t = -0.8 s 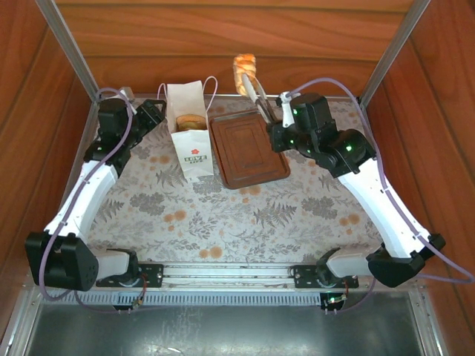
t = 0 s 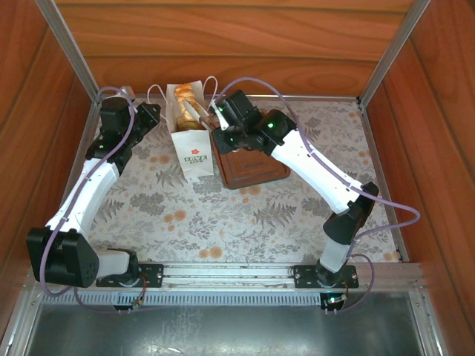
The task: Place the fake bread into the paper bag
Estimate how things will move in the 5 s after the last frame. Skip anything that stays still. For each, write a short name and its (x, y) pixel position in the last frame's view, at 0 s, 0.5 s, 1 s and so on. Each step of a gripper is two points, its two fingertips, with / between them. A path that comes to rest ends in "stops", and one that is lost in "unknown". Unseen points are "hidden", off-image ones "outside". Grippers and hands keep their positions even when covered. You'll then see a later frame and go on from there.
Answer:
striped golden bread roll: (187, 102) (191, 120) stops
metal tongs with white tips: (203, 119) (204, 114) (257, 96) (257, 138) (254, 159) (253, 168) (255, 173) stops
robot's left gripper: (157, 107)/(159, 106) (156, 108)/(160, 105) (145, 114)/(159, 105) (131, 131)/(150, 118) (127, 147)/(146, 132) (128, 147)/(146, 132) (128, 148)/(147, 133) (112, 150)/(137, 137) (107, 166)/(135, 159) (115, 163)/(142, 159) (118, 160)/(143, 156)
robot's right gripper: (216, 139)/(223, 136) (214, 132)/(225, 128) (264, 125)/(276, 122) (270, 165)/(281, 163) (256, 172)/(266, 170) (256, 183)/(269, 178) (257, 186)/(276, 181) (280, 155)/(308, 153) (314, 168)/(340, 174) (301, 163)/(326, 164) (303, 153)/(327, 155)

